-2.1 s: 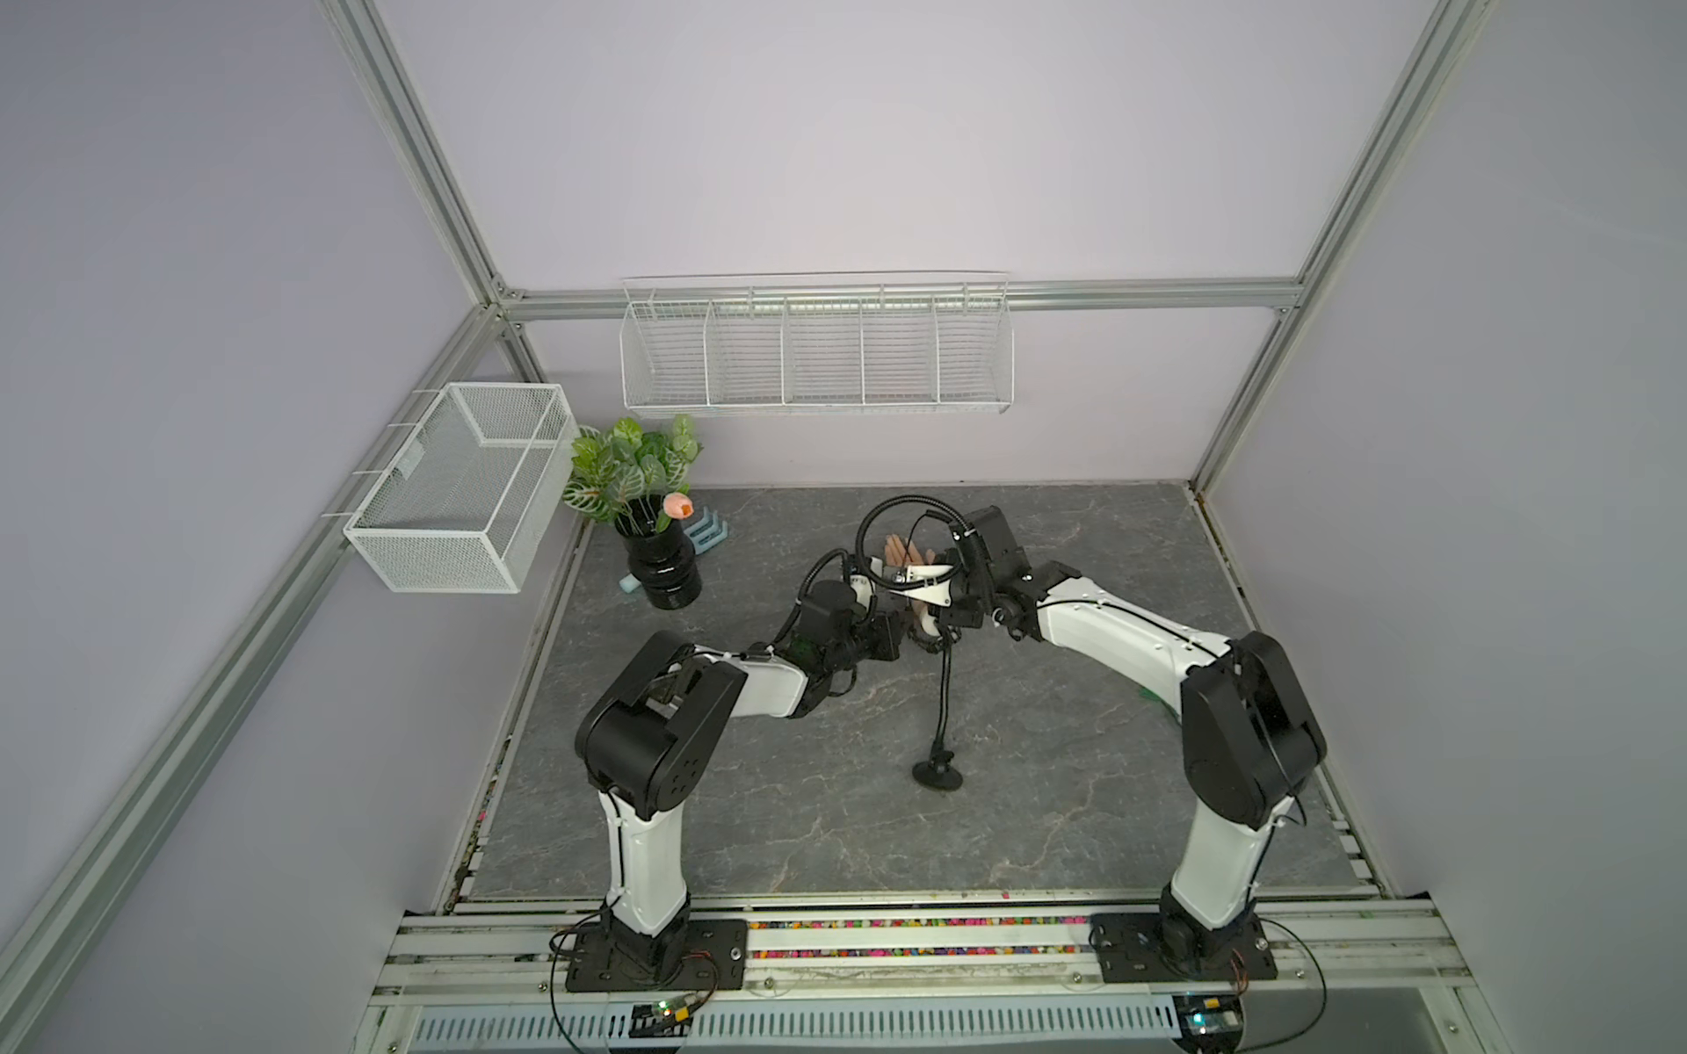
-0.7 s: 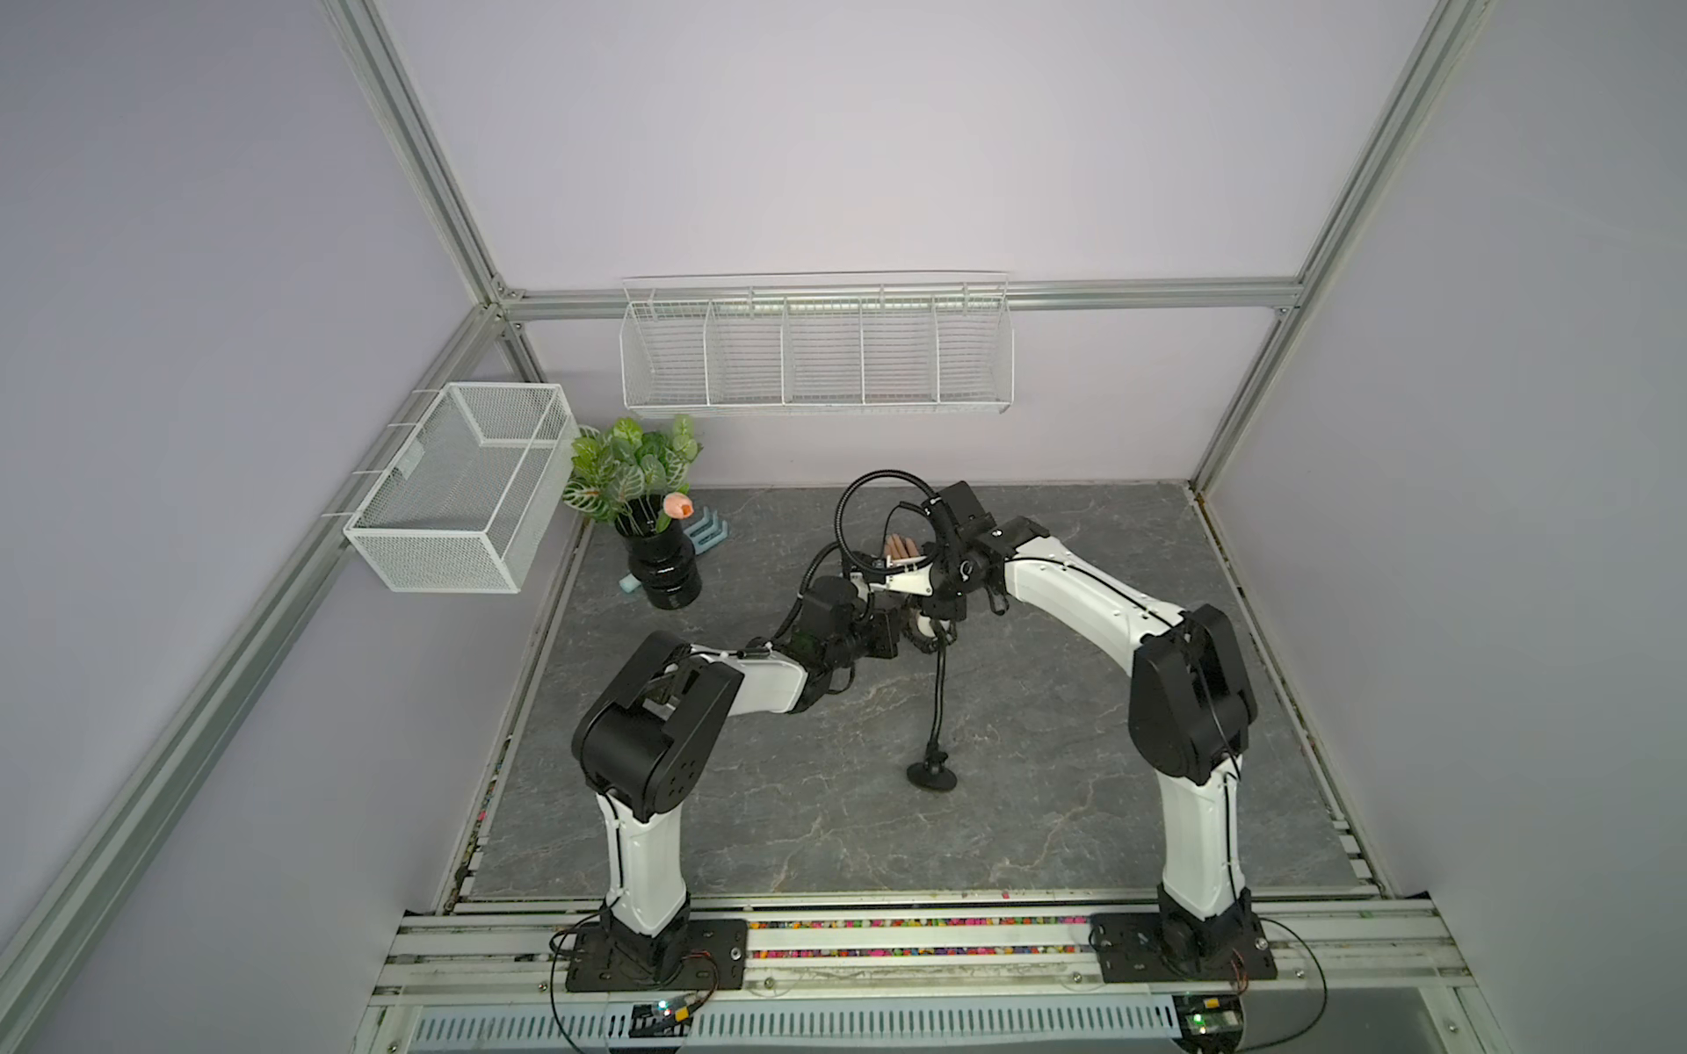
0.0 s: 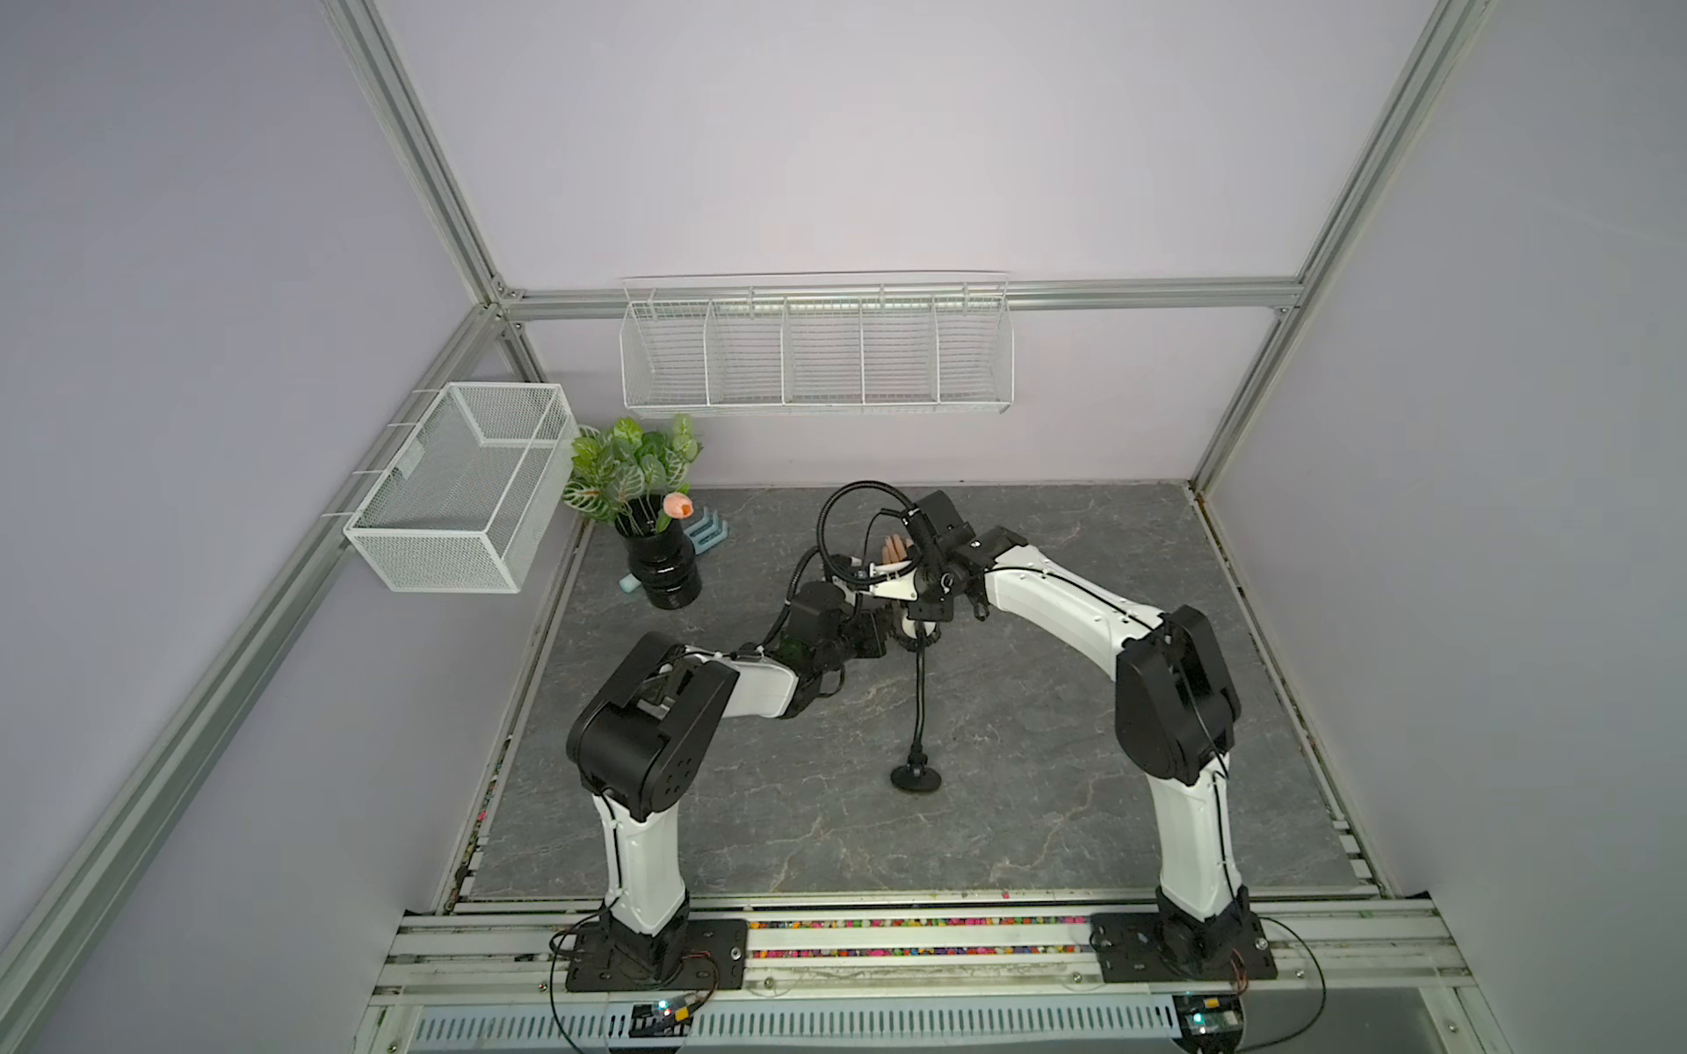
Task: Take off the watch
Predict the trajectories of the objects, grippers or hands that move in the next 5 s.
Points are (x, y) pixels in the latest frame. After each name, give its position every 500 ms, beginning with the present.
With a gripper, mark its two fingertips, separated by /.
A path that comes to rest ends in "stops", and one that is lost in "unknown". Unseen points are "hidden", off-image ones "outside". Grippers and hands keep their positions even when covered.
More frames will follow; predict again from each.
black wristwatch: (912, 624) (912, 622) (870, 598) (895, 599) (931, 619) hidden hidden hidden hidden (928, 627) (923, 622)
mannequin hand on gooseneck stand: (912, 640) (909, 640) (874, 627) (888, 621) (916, 631) stops
robot's left gripper: (891, 616)/(892, 615) (891, 618)/(892, 618) (855, 591)/(856, 591) (888, 575)/(888, 575) (914, 608)/(915, 609) (916, 617)/(917, 617) (920, 617)/(921, 617) (901, 604)/(902, 604) (876, 601)/(876, 601) stops
robot's right gripper: (906, 602)/(906, 586) (901, 598)/(902, 594) (919, 603)/(919, 599) (934, 612)/(938, 598) (927, 611)/(939, 595) (933, 616)/(949, 594) (934, 605)/(938, 600) (926, 606)/(929, 603) (919, 625)/(921, 622) (939, 627)/(943, 622) (967, 670)/(1009, 654)

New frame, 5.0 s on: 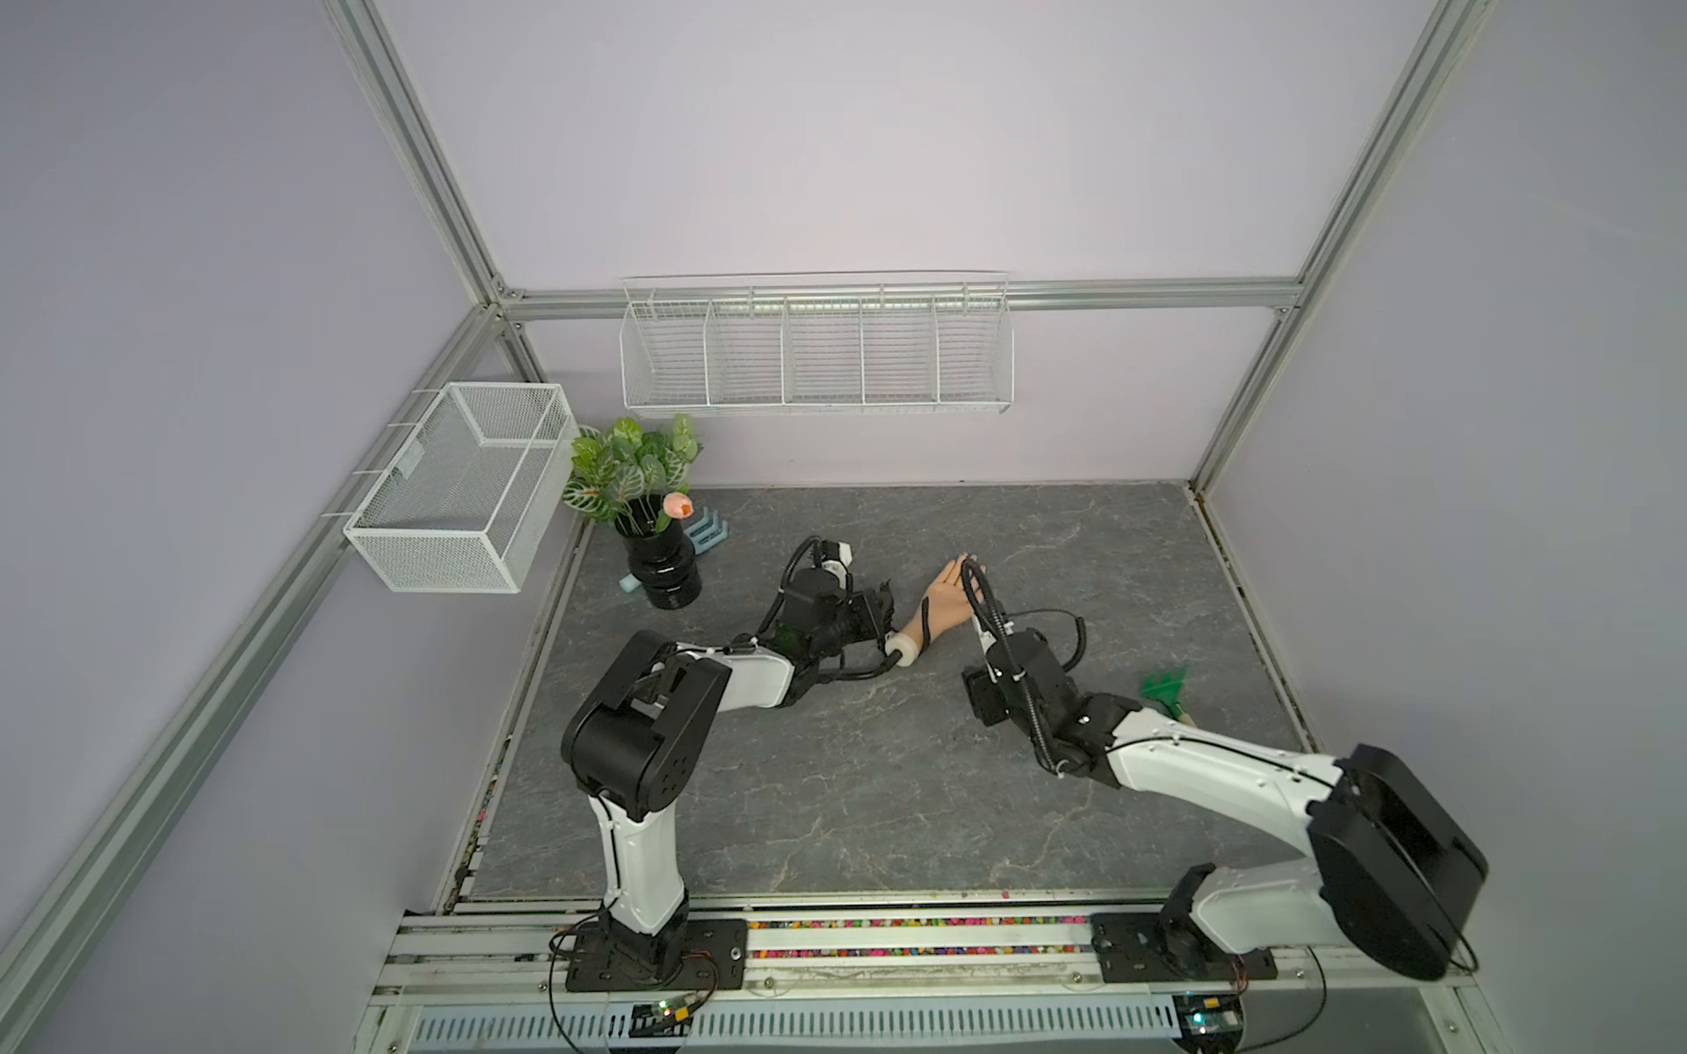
black wristwatch: (923, 622) (918, 624) (927, 622) (920, 624) (922, 598) (918, 530) (909, 530) (896, 557) stops
robot's left gripper: (887, 600)/(888, 600) (920, 596)/(920, 596) (917, 601)/(918, 602) (888, 609)/(889, 610) (857, 584)/(858, 585) (866, 491)/(867, 491) (879, 514)/(880, 514) (878, 536)/(881, 537) (859, 560)/(880, 561) (844, 541)/(893, 543) (776, 553)/(833, 553)
robot's right gripper: (967, 670)/(1009, 654) (942, 624)/(995, 614) (930, 657)/(982, 646) (910, 667)/(961, 661) (923, 646)/(974, 645) (951, 644)/(1003, 642) (980, 659)/(1033, 657) (1002, 662)/(1055, 661) (1005, 667)/(1059, 667) (1015, 666)/(1070, 665) (1075, 629)/(1138, 636)

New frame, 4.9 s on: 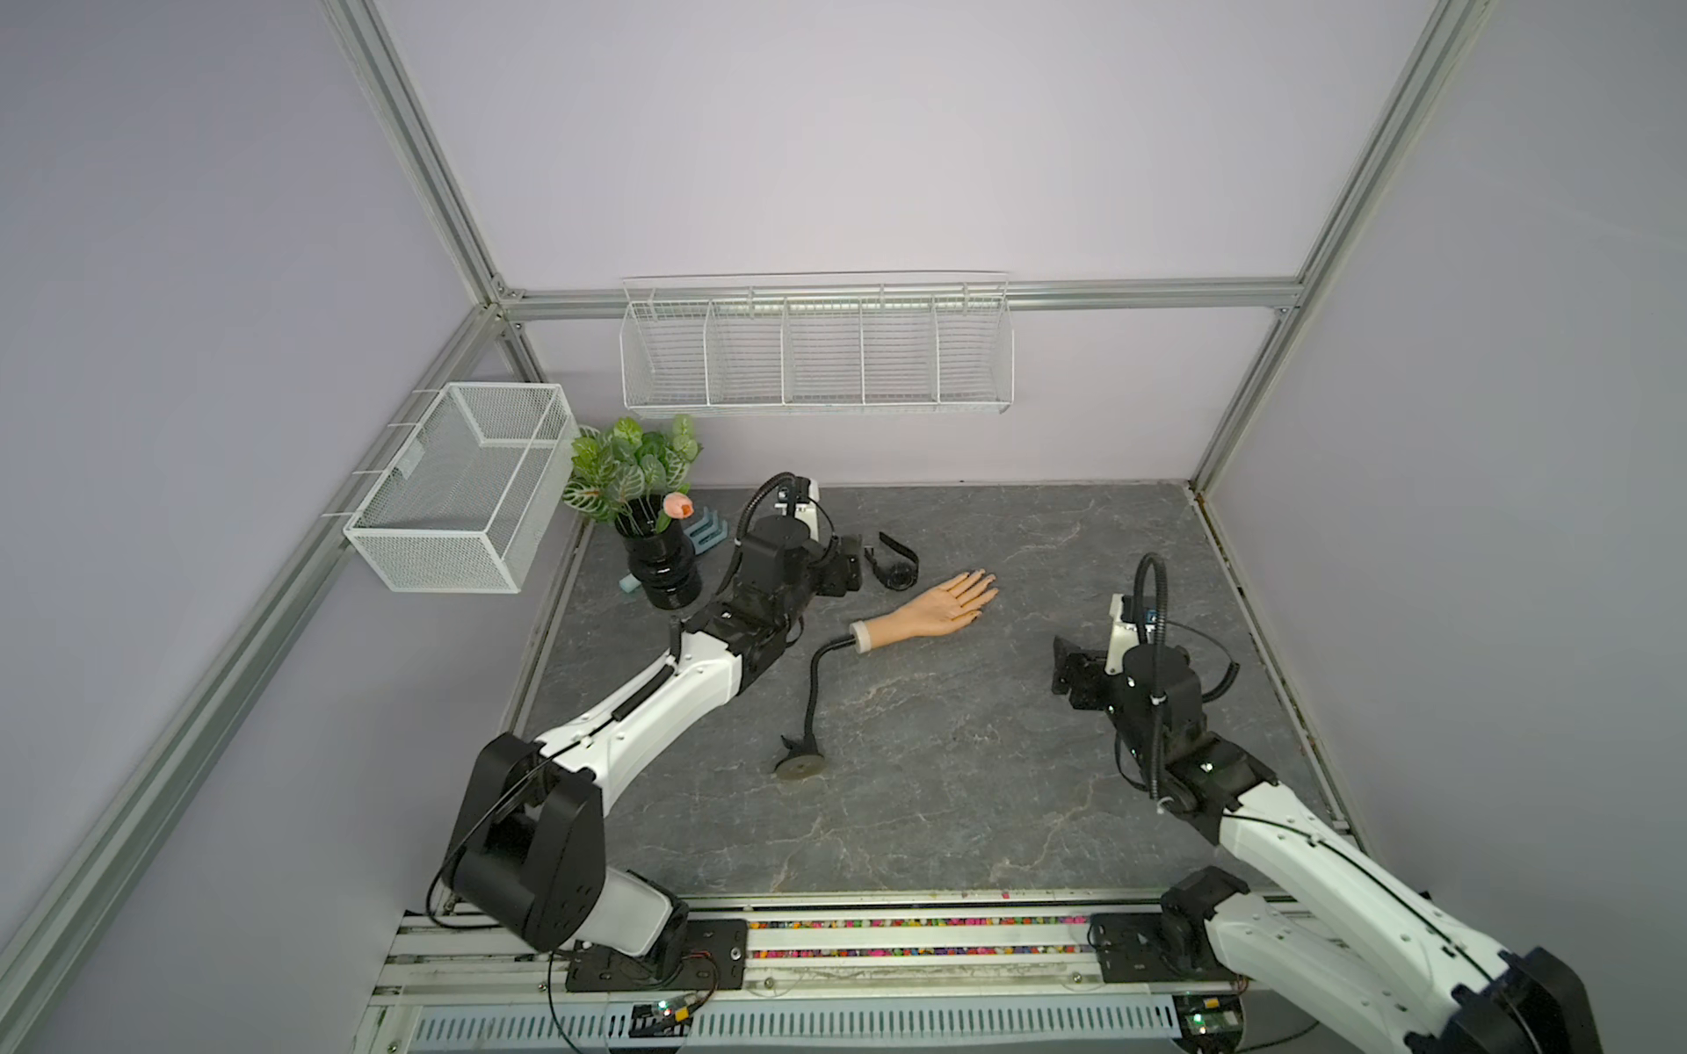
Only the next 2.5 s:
robot's left gripper: (803, 534)/(858, 536) (674, 638)/(733, 629) (612, 666)/(669, 650) (619, 631)/(674, 618) (637, 631)/(701, 619) (638, 629)/(701, 618)
robot's right gripper: (1056, 639)/(1118, 643) (1131, 627)/(1196, 641) (1117, 628)/(1179, 635) (1108, 623)/(1168, 627) stops

